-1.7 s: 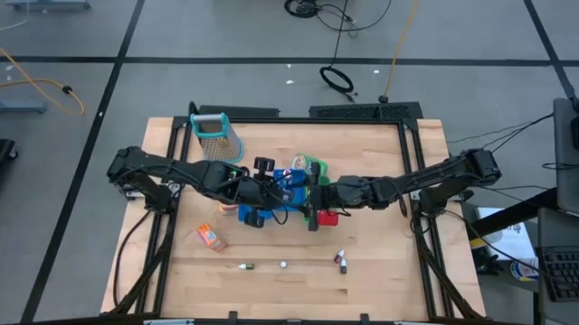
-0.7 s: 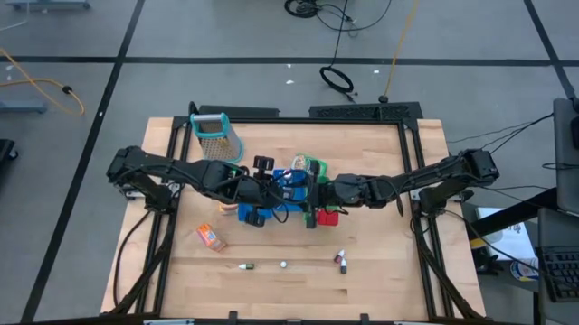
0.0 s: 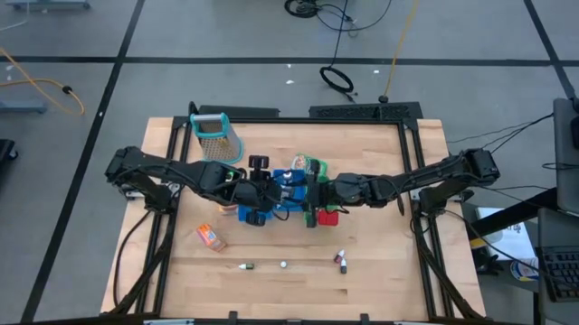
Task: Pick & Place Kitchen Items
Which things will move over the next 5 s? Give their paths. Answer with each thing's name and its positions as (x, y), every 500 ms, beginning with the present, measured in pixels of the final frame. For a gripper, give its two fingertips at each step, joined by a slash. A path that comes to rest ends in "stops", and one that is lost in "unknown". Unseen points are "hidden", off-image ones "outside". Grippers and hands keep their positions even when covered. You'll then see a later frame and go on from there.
large blue bottle with white cap: (289, 192) (312, 191) (330, 191) (332, 191) (322, 187) (317, 184) (311, 183) (312, 185) (312, 186) (308, 184) (295, 181)
robot's left gripper: (269, 181)/(268, 193) (261, 172)/(262, 185) (294, 180)/(294, 195) (311, 179)/(310, 194) (320, 181)/(319, 196) (318, 178)/(316, 193) (321, 178)/(320, 193) (320, 185)/(319, 193) (326, 183)/(325, 190) (318, 184)/(319, 190) (300, 181)/(302, 186)
robot's right gripper: (284, 197)/(285, 187) (299, 188)/(301, 177) (339, 197)/(338, 185) (342, 199)/(342, 188) (329, 195)/(329, 184) (327, 191)/(327, 179) (321, 191)/(321, 180) (320, 192)/(320, 180) (322, 175)/(328, 157) (337, 168)/(343, 154) (336, 170)/(341, 157)

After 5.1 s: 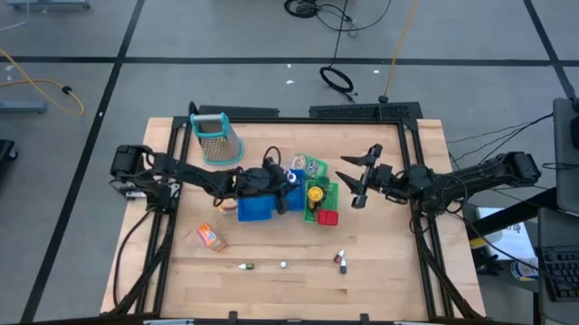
large blue bottle with white cap: (291, 181) (288, 184) (290, 188) (292, 191) (294, 194) stops
robot's left gripper: (298, 180)/(300, 185) (293, 182)/(295, 187) (297, 187)/(298, 192) (297, 191)/(299, 196) (298, 188)/(302, 197) (297, 187)/(301, 198) (281, 209)/(280, 222) (274, 245)/(272, 259) (281, 255)/(279, 268) (285, 259)/(283, 272) (288, 261)/(286, 269)

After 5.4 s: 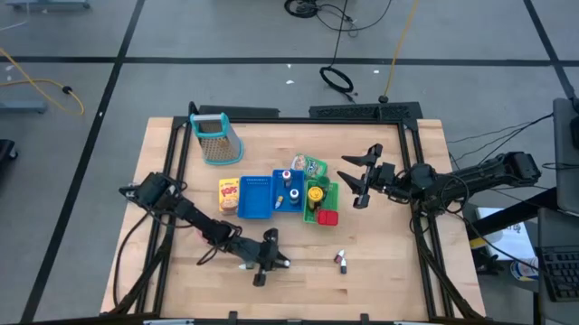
small white-capped bottle: (286, 263) (289, 238) (281, 205) (281, 186) stops
robot's left gripper: (289, 265)/(289, 267) (292, 239)/(291, 242) (285, 204)/(285, 207) (284, 186)/(285, 189) (282, 177)/(284, 185) (281, 195)/(282, 207) (271, 233)/(270, 242) (259, 257)/(258, 267) (251, 279)/(250, 289) (239, 265)/(240, 275) (246, 265)/(247, 275)

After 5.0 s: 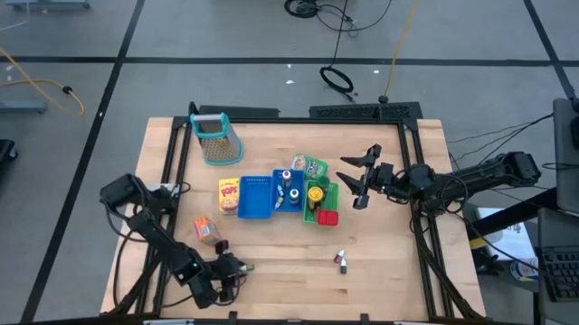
small green bottle: (246, 266) (247, 267) (257, 259) (274, 236) (282, 205) (283, 186) (283, 184) hidden hidden hidden hidden
robot's left gripper: (246, 265)/(247, 275) (251, 267)/(251, 271) (264, 260)/(264, 263) (281, 234)/(282, 237) (287, 201)/(288, 203) (286, 182)/(287, 185) (288, 182)/(290, 188) (288, 183)/(291, 192) (293, 189)/(295, 198) stops
robot's right gripper: (337, 171)/(341, 158) (336, 171)/(340, 158) (336, 172)/(340, 159) (335, 173)/(339, 160) (335, 173)/(339, 160) (335, 173)/(339, 160) (335, 173)/(339, 160) (333, 177)/(336, 164) (340, 236)/(335, 223) (341, 259)/(338, 246) (337, 265)/(334, 252)

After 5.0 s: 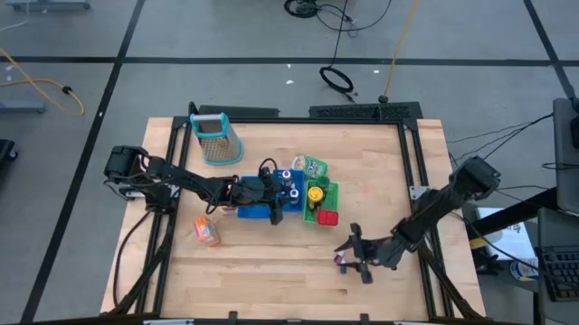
small red bottle: (339, 256) (339, 256) (340, 252) (346, 247) hidden hidden hidden (348, 245) stops
small dark bottle with white cap: (343, 266) (343, 266) (347, 269) (357, 284) stops
robot's right gripper: (337, 265)/(334, 252) (334, 264)/(332, 252) (332, 256)/(331, 244) (335, 250)/(334, 240) (338, 243)/(338, 241) (337, 242)/(337, 242) (338, 245)/(338, 239) (349, 240)/(350, 231) (348, 237)/(349, 230) (347, 236)/(348, 228) (347, 232)/(348, 226)

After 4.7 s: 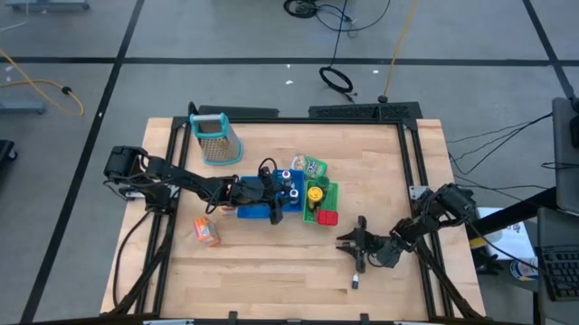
small red bottle: (348, 245) (348, 239) (348, 234) (339, 220) (327, 203) (315, 187) (298, 179) (287, 176) (288, 181) (289, 185) (289, 187)
robot's left gripper: (293, 189)/(295, 197) (293, 189)/(295, 197) (293, 189)/(295, 197) (295, 188)/(297, 197) (299, 190)/(301, 199) (301, 210)/(300, 220) (298, 226)/(296, 237) (297, 231)/(295, 241) stops
robot's right gripper: (347, 234)/(348, 226) (347, 230)/(347, 227) (344, 233)/(344, 230) (340, 232)/(340, 229) (326, 216)/(326, 213) (313, 185)/(314, 182) (288, 180)/(288, 177) (281, 175)/(282, 173) (280, 174)/(281, 169) (282, 183)/(283, 177) (303, 208)/(303, 203)

